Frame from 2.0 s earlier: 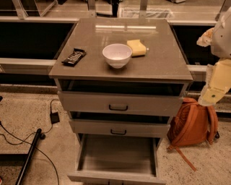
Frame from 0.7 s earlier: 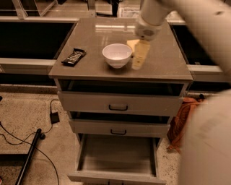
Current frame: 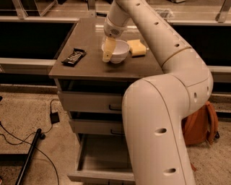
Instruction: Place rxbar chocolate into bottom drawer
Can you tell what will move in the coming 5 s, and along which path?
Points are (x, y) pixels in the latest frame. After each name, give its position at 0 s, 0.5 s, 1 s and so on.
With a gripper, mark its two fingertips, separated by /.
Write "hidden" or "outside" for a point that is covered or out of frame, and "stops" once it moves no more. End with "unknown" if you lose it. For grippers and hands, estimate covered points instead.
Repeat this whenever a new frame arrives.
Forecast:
robot gripper with yellow fingers: (105, 61)/(104, 41) (97, 61)/(97, 43) (81, 63)/(83, 46) (72, 63)/(75, 47) (68, 62)/(71, 49) (67, 62)/(70, 52) (65, 61)/(68, 54) (67, 59)/(69, 54) (71, 53)/(71, 50) (72, 50)/(71, 47) (73, 48)/(71, 44)

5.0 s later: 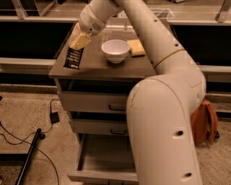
black rxbar chocolate bar: (74, 56) (93, 58) (111, 59) (109, 77) (108, 94) (116, 116) (120, 128) (125, 137) (130, 146) (134, 151) (134, 153)
robot gripper with yellow fingers: (73, 48)/(71, 44) (92, 49)/(89, 45) (112, 49)/(108, 45) (111, 68)/(107, 64) (111, 87)/(107, 83) (119, 110)/(116, 106) (124, 122)/(121, 119) (129, 133)/(127, 129) (134, 143)/(132, 140) (135, 150)/(135, 147) (130, 151)/(130, 148)

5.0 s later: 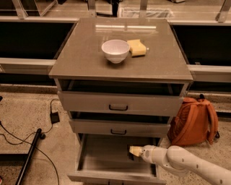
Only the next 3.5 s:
black rxbar chocolate bar: (134, 153) (133, 153) (132, 155) (131, 158) (131, 160) (129, 162) (125, 165) (125, 165)
robot gripper with yellow fingers: (130, 151)/(130, 148) (128, 151)/(128, 149) (127, 153)/(128, 150) (128, 155)/(129, 152) (127, 157)/(127, 154) (124, 157)/(126, 155) (119, 154)/(125, 155) (120, 153)/(126, 154)

